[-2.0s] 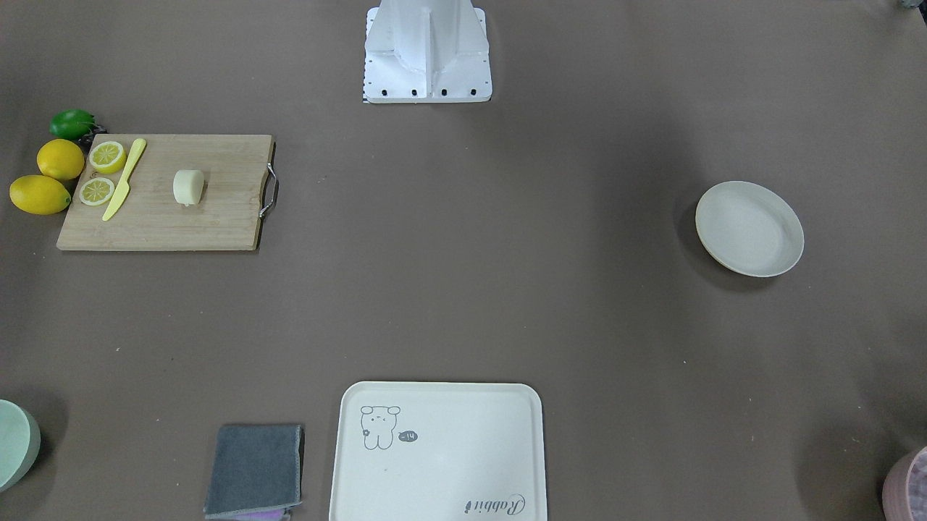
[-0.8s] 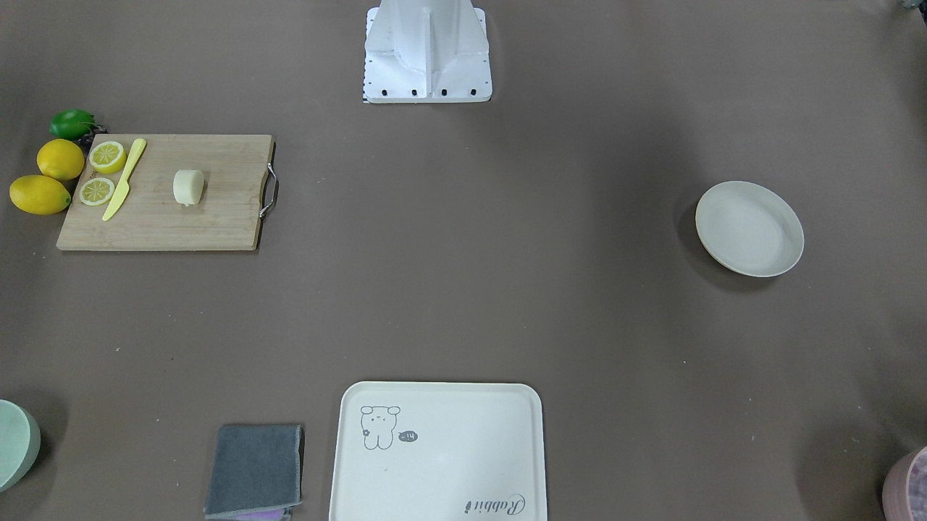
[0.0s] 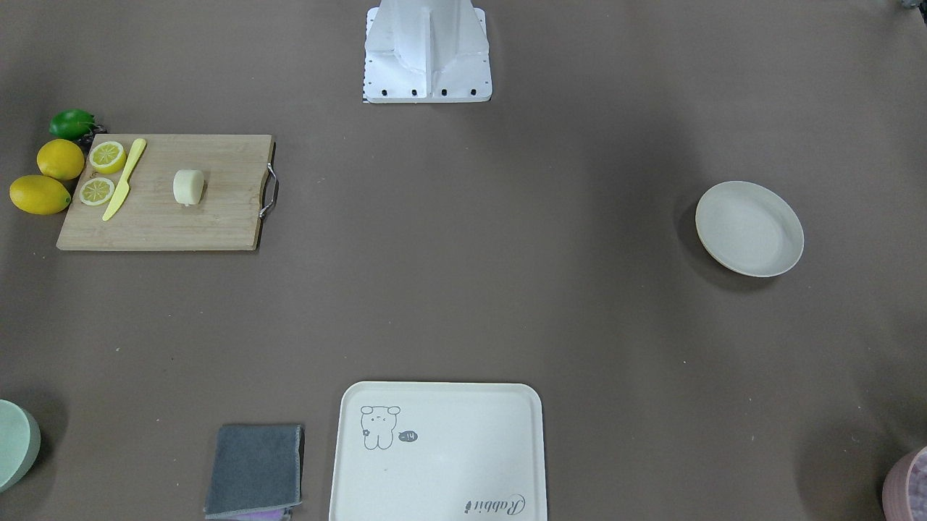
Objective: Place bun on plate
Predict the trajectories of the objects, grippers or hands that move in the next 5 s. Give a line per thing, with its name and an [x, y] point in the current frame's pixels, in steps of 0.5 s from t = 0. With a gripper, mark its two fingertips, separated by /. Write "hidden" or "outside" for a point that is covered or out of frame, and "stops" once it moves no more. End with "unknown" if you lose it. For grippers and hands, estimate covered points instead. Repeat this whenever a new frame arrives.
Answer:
round white plate: [749, 229] [749, 229] [749, 229] [749, 229] [749, 229] [749, 229] [748, 229] [744, 228] [740, 227] [721, 235] [691, 248]
robot's left gripper: outside outside outside outside outside/[880, 241] [835, 256]/[793, 253] [822, 246]/[783, 240] [808, 240]/[772, 233] [787, 235]/[773, 232] [769, 231]/[766, 230] [716, 244]/[714, 244]
robot's right gripper: outside outside outside outside outside [37, 230]/outside stops

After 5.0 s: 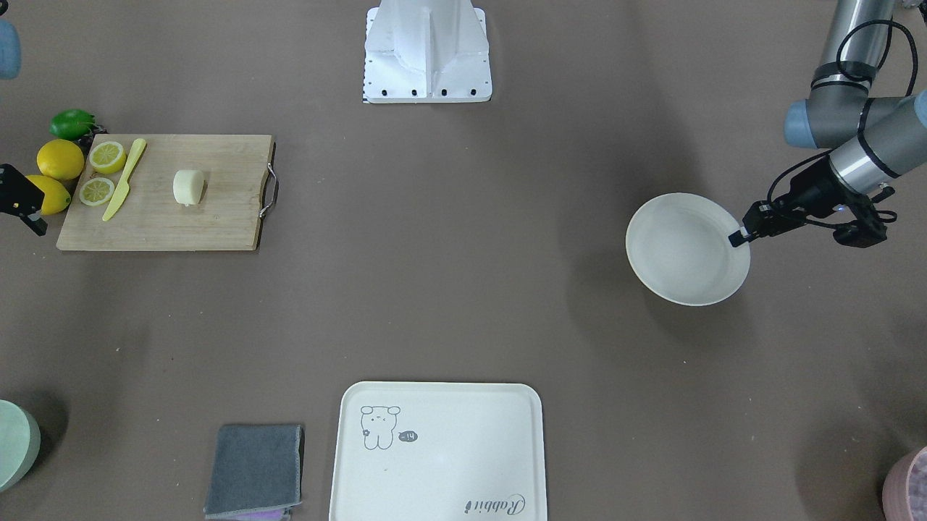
round white plate: [688, 249] [538, 239] [451, 226] [428, 224] [423, 226] stops
robot's left gripper: [707, 244]/[705, 244] [582, 236]/[580, 236] [493, 221]/[491, 221] [471, 218]/[469, 218] [480, 218]/[462, 215] [526, 222]/[483, 217] [659, 250]/[613, 243] [842, 261]/[787, 252] [899, 253]/[841, 244] stops
robot's right gripper: [41, 232]/outside [42, 232]/outside [41, 232]/outside [42, 231]/outside [46, 228]/outside [81, 219]/[18, 232] [138, 205]/[80, 216] [187, 201]/[133, 205] [210, 195]/[159, 195] [210, 191]/[164, 191] [197, 192]/[178, 192]

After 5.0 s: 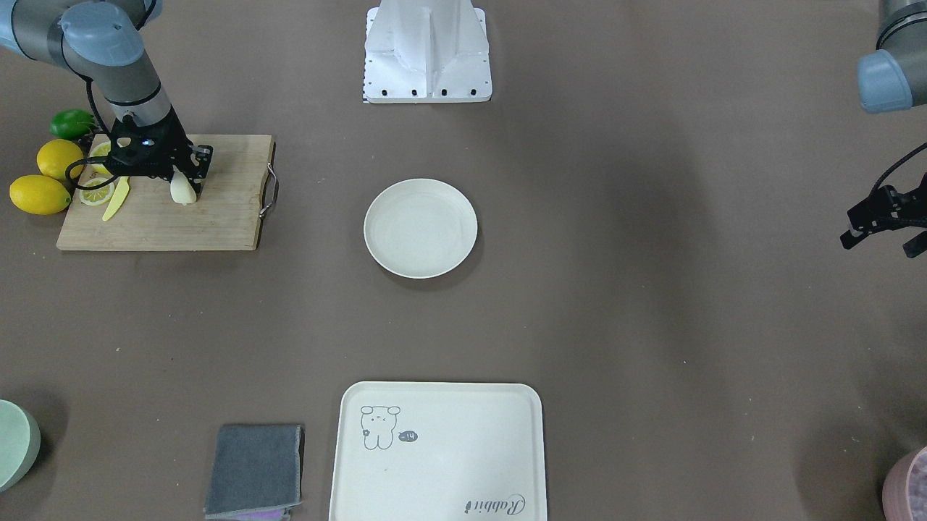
pale steamed bun: [184, 187] [253, 196] [322, 205] [391, 215] [431, 222] [446, 227] stops
robot's left gripper: [904, 253]/[845, 244] [905, 253]/[846, 245] [921, 248]/[864, 242] outside/[886, 241] outside/[887, 241] outside/[893, 242] outside outside outside stops
robot's right gripper: [197, 192]/[180, 192] [227, 193]/[213, 194] [313, 204]/[299, 204] [413, 222]/[397, 222] [448, 220]/[407, 219] [452, 218]/[402, 217] [427, 239]/[374, 239] [333, 260]/[275, 265] [108, 258]/[38, 271] outside outside

